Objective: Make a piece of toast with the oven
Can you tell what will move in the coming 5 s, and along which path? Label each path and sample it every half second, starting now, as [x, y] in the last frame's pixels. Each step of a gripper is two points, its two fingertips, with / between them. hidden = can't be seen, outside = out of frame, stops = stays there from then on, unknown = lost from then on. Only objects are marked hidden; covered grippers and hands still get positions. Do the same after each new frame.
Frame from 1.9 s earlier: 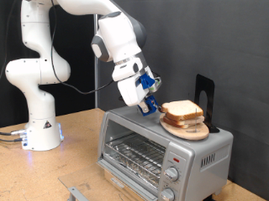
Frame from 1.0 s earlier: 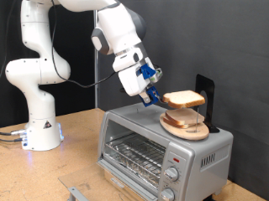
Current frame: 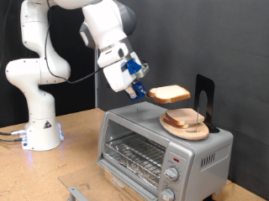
slice of white bread: [169, 94] [154, 94] [138, 95] [123, 106] [105, 127] [98, 145] [98, 155] [104, 152] [112, 152] [121, 151] [131, 149]
black-handled spatula with blue grip block: [142, 91] [127, 91] [113, 92] [100, 101] [82, 120] [76, 136] [75, 146] [79, 144] [84, 144] [93, 143] [104, 140]
gripper: [135, 96]/[139, 92] [112, 96]/[118, 91] [105, 97]/[110, 93] [90, 106]/[97, 100] [74, 125]/[82, 119] [67, 142]/[76, 136] [67, 151]/[75, 145] [72, 149]/[77, 142] [78, 150]/[81, 143] [87, 148]/[89, 142] [100, 143]/[101, 139]

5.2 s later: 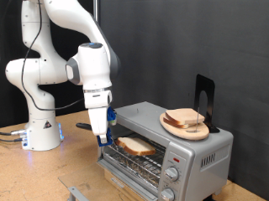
slice of white bread: [136, 146] [134, 147] [132, 148] [126, 150] [120, 153] [120, 152] [128, 150] [137, 147] [144, 148] [143, 150] [141, 151]
black-handled spatula with blue grip block: [109, 137] [107, 138] [105, 138] [99, 140] [91, 143] [89, 141] [95, 139] [103, 136] [103, 135] [95, 138] [85, 139]
gripper: [104, 141]/[105, 137] [104, 142]/[104, 138] [102, 142]/[102, 139] [94, 144]/[95, 140] [86, 147]/[87, 143] [84, 146]/[85, 142] [87, 144]/[89, 140] [100, 139]/[101, 136] [100, 138]/[101, 135] [92, 142]/[93, 138] [80, 144]/[81, 139]

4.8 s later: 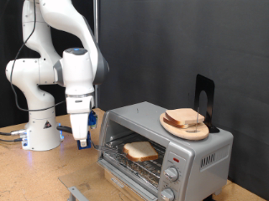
black-handled spatula with blue grip block: [88, 140] [81, 138] [87, 139] [92, 139] [96, 139] [95, 140] [85, 137] [77, 133] [80, 117] [83, 103] [95, 95]
gripper: [84, 145]/[85, 140] [78, 142]/[79, 138] [84, 143]/[85, 138] [91, 145]/[93, 141] [97, 143]/[98, 138] [91, 144]/[92, 139] [80, 140]/[82, 135] [71, 137]/[74, 132] [75, 123]/[78, 118] [78, 108]/[81, 103] [88, 102]/[90, 97]

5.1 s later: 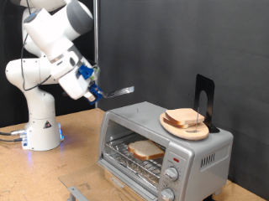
black-handled spatula with blue grip block: [98, 93] [122, 81] [137, 83] [140, 94] [141, 103] stops
gripper: [93, 99]/[95, 94] [118, 86]/[119, 82] [132, 87]/[133, 84] [135, 98]/[136, 95] [137, 107]/[138, 103] [139, 103]/[139, 96] [135, 97]/[136, 89] [117, 92]/[119, 84] [91, 93]/[97, 85] [84, 92]/[93, 82] [70, 100]/[87, 85]

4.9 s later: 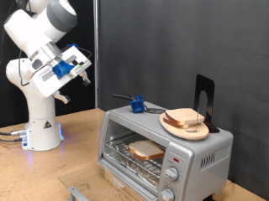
glass oven door with gray handle: [104, 190] [104, 190] [104, 190] [104, 190] [104, 190] [104, 190] [104, 190] [104, 189] [104, 188] [105, 186] [109, 175]
gripper: [70, 100]/[87, 86] [71, 104]/[86, 85] [53, 113]/[69, 91] [40, 124]/[57, 101] [39, 126]/[55, 102] [29, 147]/[45, 123] [28, 177]/[46, 153] [44, 193]/[60, 170] [62, 187]/[75, 164] [66, 173]/[77, 150] [68, 155]/[76, 130]

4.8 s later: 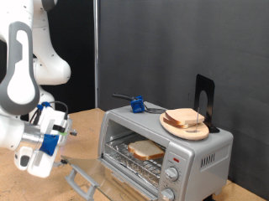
glass oven door with gray handle: [106, 179] [113, 168] [122, 159] [129, 154] [132, 153] stops
gripper: [66, 161]/[75, 136] [79, 146]/[86, 121] [97, 132]/[103, 108] [96, 128]/[103, 106] [73, 131]/[82, 108] [77, 127]/[84, 103] [86, 138]/[93, 113] [97, 143]/[104, 118] [111, 159]/[120, 132] [125, 155]/[131, 129] [144, 178]/[150, 149]

